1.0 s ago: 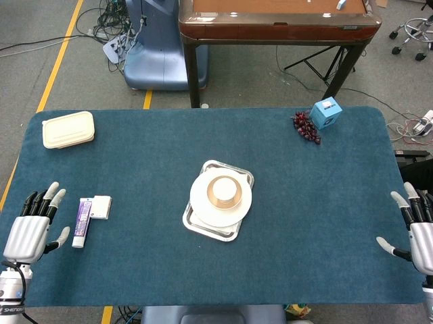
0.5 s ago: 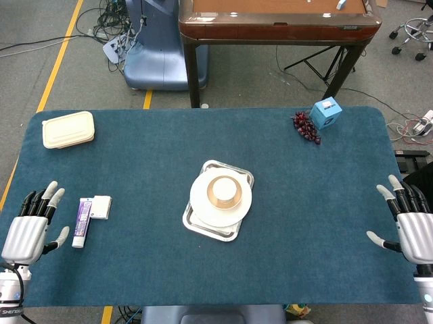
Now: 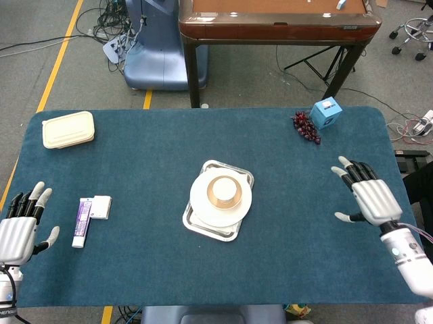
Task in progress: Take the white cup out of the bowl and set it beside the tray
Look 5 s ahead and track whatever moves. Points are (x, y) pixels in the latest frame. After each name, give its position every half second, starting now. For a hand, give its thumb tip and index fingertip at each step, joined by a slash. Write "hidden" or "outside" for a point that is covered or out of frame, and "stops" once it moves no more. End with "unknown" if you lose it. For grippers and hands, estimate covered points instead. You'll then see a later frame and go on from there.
white cup: (225, 190) (225, 190) (225, 190) (225, 190) (225, 190) (224, 191) (224, 192) (228, 184) (248, 187) (276, 198) (284, 206)
left robot hand: (58, 227)/(50, 189) (53, 225)/(45, 187) (49, 225)/(39, 186) (44, 226)/(33, 187) (39, 226)/(27, 187) (38, 226)/(26, 187) (39, 226)/(26, 187) (44, 227)/(32, 188) (46, 227)/(35, 189) stops
right robot hand: (336, 214)/(332, 168) (295, 193)/(284, 151) (265, 196)/(248, 157) (247, 199)/(229, 163) (234, 201)/(213, 167) (231, 202)/(214, 173) (230, 201)/(216, 175) (234, 193)/(224, 168) (252, 198)/(243, 171) (279, 209)/(272, 182) (287, 217)/(280, 191)

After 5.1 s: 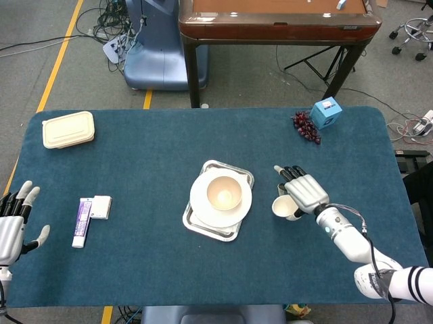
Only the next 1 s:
right robot hand: (288, 218)/(281, 193) (283, 217)/(271, 185) (285, 214)/(270, 175)

